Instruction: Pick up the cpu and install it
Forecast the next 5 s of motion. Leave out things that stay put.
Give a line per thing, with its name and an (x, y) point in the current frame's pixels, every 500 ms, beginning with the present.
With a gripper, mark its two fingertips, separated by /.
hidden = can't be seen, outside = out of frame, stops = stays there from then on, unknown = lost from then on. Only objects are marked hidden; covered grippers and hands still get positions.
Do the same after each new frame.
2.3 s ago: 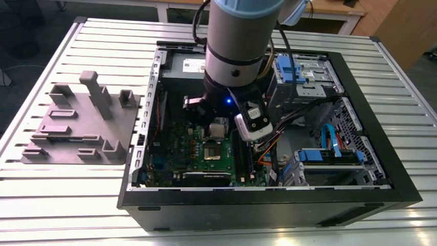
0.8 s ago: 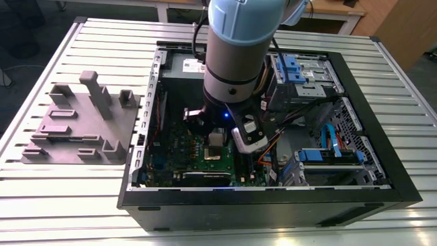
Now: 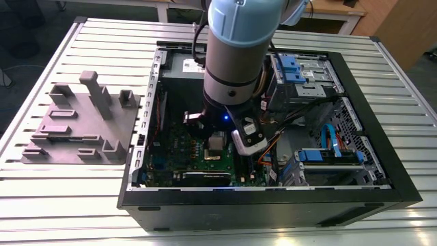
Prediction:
silver square CPU chip: (216, 142) (215, 145) (214, 147) (214, 148) stops

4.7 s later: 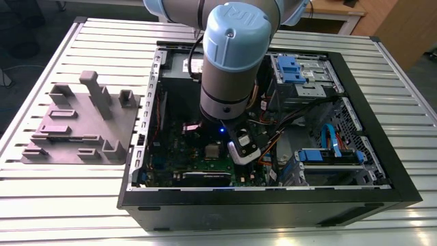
gripper: (225, 154)/(206, 154) (225, 154)/(206, 154) (226, 151)/(206, 151) (226, 149)/(206, 149) (222, 149)/(210, 149) (217, 149)/(215, 149) (216, 149)/(216, 149) (216, 149)/(216, 149) (216, 149)/(216, 149) (216, 149)/(216, 149) (217, 146)/(216, 146)

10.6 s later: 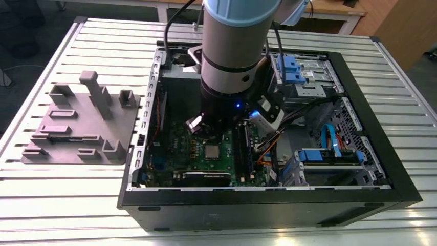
gripper: (219, 141)/(219, 141) (220, 141)/(220, 141) (220, 141)/(220, 141) (224, 140)/(224, 140) (229, 137)/(229, 137) (232, 132)/(232, 132) (232, 127)/(232, 127) stops

